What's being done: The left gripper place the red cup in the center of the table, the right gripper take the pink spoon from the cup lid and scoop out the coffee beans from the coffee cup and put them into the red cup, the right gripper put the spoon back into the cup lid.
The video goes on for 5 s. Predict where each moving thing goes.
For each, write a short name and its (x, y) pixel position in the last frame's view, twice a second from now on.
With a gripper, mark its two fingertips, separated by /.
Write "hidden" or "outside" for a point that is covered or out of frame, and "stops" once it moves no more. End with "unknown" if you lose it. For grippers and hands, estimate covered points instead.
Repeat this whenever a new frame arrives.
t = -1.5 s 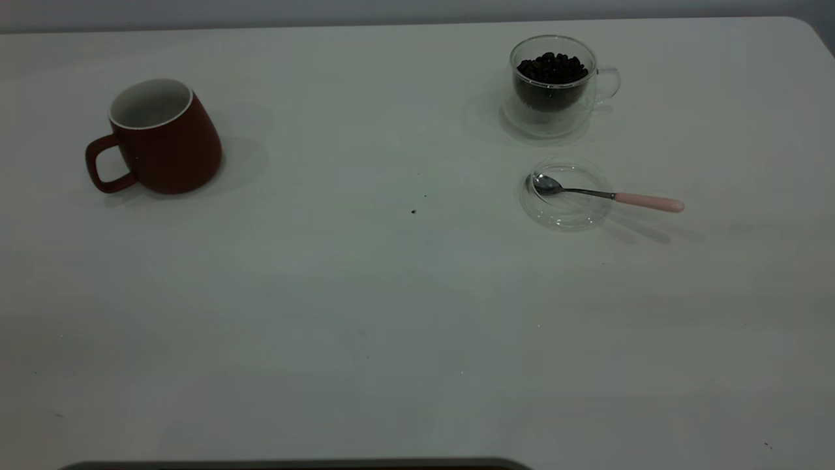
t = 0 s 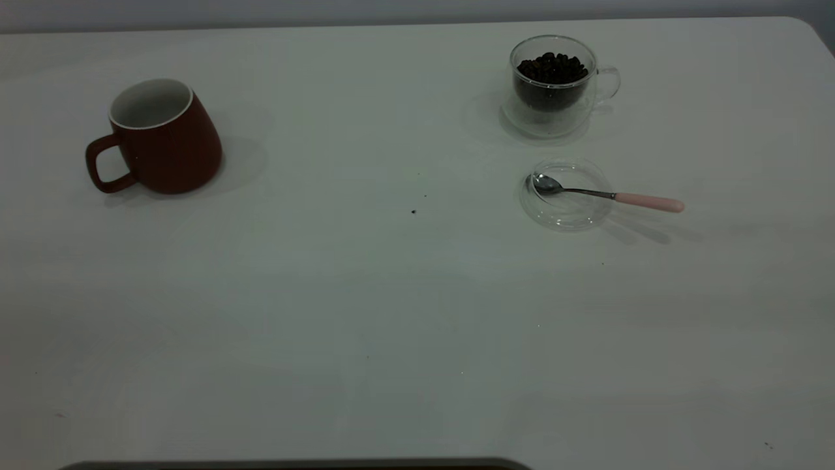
red cup: (158, 136) (158, 136) (158, 136) (158, 136) (161, 136) (173, 135) (257, 135) (350, 134) (368, 133) stops
robot's left gripper: outside outside outside (46, 3)/(54, 50) (67, 77)/(52, 120) (115, 79)/(103, 122) (195, 87)/(187, 131) (322, 82)/(318, 129) outside/(180, 16) outside outside

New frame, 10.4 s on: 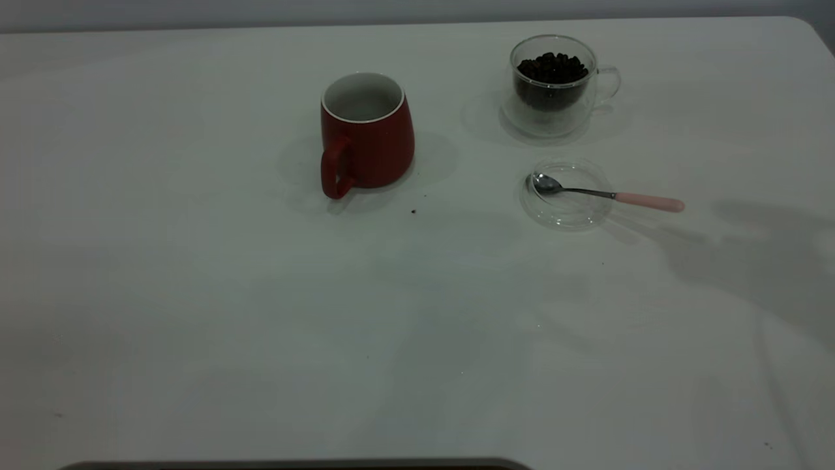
pink-handled spoon: (607, 195) (607, 195) (607, 195) (607, 195) (605, 191) (604, 178) (620, 156) (654, 42) (645, 14) (616, 41) (606, 51)
robot's right gripper: outside (712, 68)/(761, 125) (671, 157)/(708, 214) (651, 186)/(680, 239) (638, 176)/(657, 216) (652, 170)/(657, 185) (681, 163)/(683, 172) (730, 35)/(733, 44) outside (662, 20)/(667, 26) (647, 45)/(651, 52)

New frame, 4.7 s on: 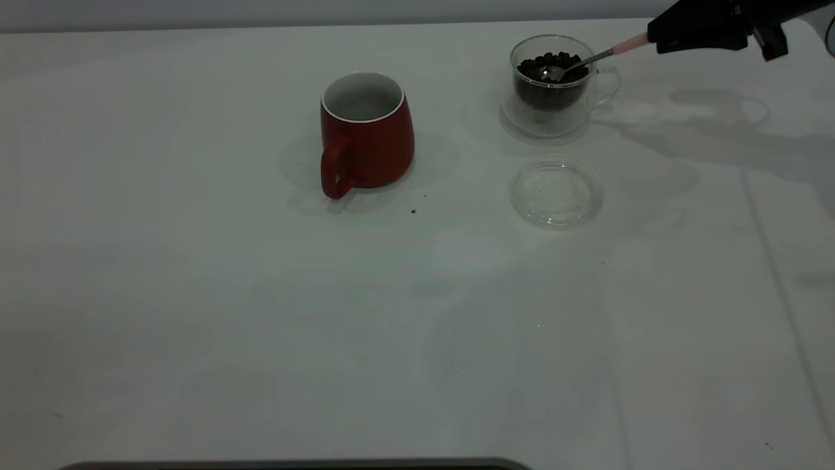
pink-handled spoon: (603, 54) (608, 49) (613, 44) (614, 41) (614, 41) (602, 41) (541, 41) (480, 42) (442, 50) (440, 46) (441, 41)
spoonful of coffee beans: (549, 70) (549, 63) (548, 55) (548, 51) (547, 48) (534, 46) (473, 50) (412, 54) (374, 63) hidden hidden
robot's right gripper: (657, 35)/(662, 41) (656, 40)/(660, 48) (674, 26)/(677, 35) (680, 33)/(681, 43) (685, 29)/(686, 39) (667, 32)/(669, 41) (624, 14)/(626, 24) (551, 18)/(553, 28) (506, 31)/(509, 41) (505, 34)/(507, 38) (506, 27)/(508, 31)

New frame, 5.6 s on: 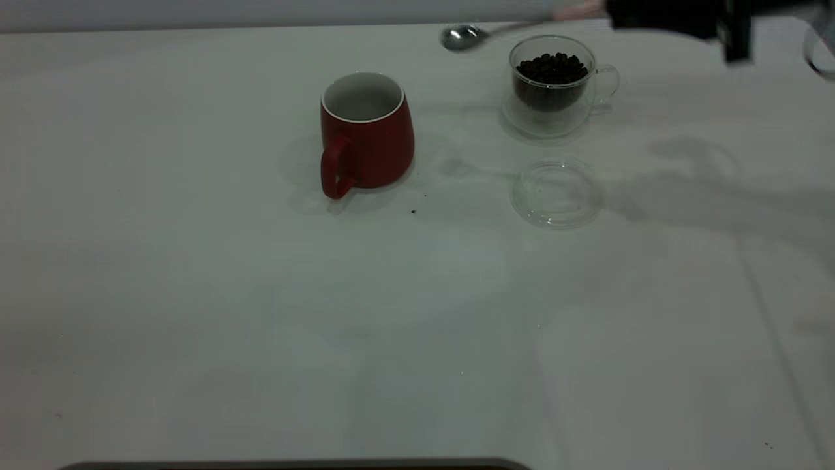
pink-handled spoon: (536, 22) (618, 141) (617, 170) (606, 189) (594, 188) stops
robot's right gripper: (607, 4)/(610, 15) (683, 131)/(685, 141) (681, 179)/(683, 189) (668, 193)/(670, 202) (652, 189)/(654, 197) (647, 199)/(649, 208) (643, 179)/(651, 221) (735, 154)/(751, 204) outside outside outside

